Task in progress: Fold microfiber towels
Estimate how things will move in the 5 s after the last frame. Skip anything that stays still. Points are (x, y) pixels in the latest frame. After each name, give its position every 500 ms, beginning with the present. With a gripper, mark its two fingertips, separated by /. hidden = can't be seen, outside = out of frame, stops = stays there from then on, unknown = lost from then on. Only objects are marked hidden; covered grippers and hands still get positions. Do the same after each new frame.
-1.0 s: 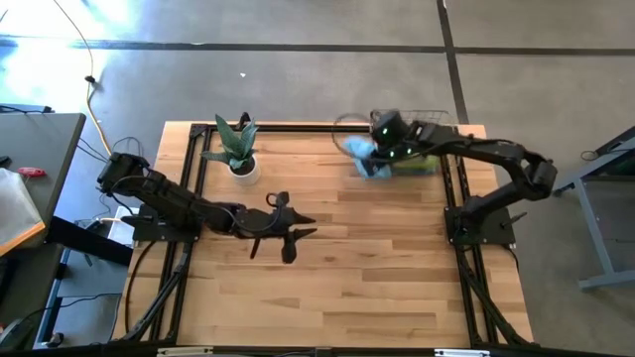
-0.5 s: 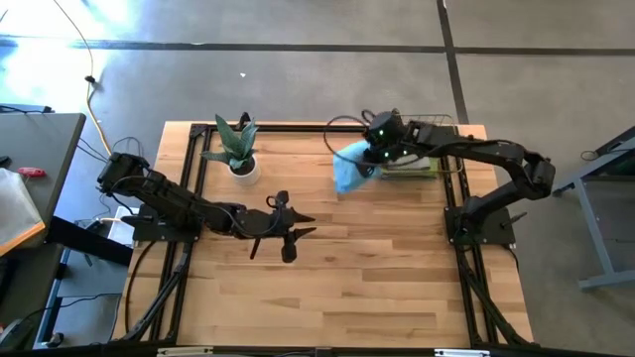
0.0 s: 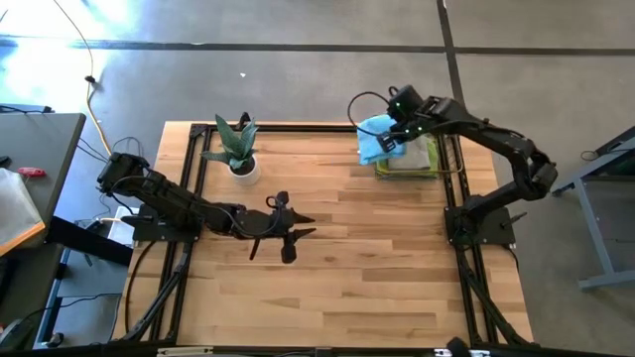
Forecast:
blue microfiber towel: (380, 139) (390, 142) (399, 144) (407, 147) stops
robot's left gripper: (315, 221)/(317, 228) (315, 221)/(317, 228) (315, 221)/(316, 228) (313, 218)/(314, 225) (278, 202)/(280, 209) (246, 198)/(246, 205) (252, 206)/(252, 212) (252, 202)/(253, 208) (252, 202)/(253, 209) (252, 203)/(253, 209) (249, 197)/(249, 203)
robot's right gripper: (391, 135)/(391, 135) (416, 138)/(416, 138) (417, 142)/(419, 141) (425, 143)/(435, 137) (416, 147)/(425, 141) (399, 177)/(407, 168) (378, 217)/(383, 208) (378, 227)/(380, 217) (381, 229)/(383, 220) (384, 228)/(386, 219) (393, 215)/(394, 206)

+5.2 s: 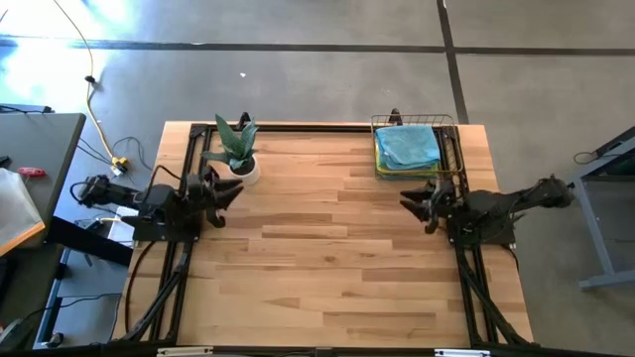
robot's left gripper: (243, 183)/(244, 188) (231, 154)/(234, 157) (211, 134)/(216, 136) (199, 129)/(204, 129) stops
robot's right gripper: (399, 202)/(400, 194) (406, 172)/(409, 167) (424, 146)/(431, 144) (438, 137)/(445, 137) stops

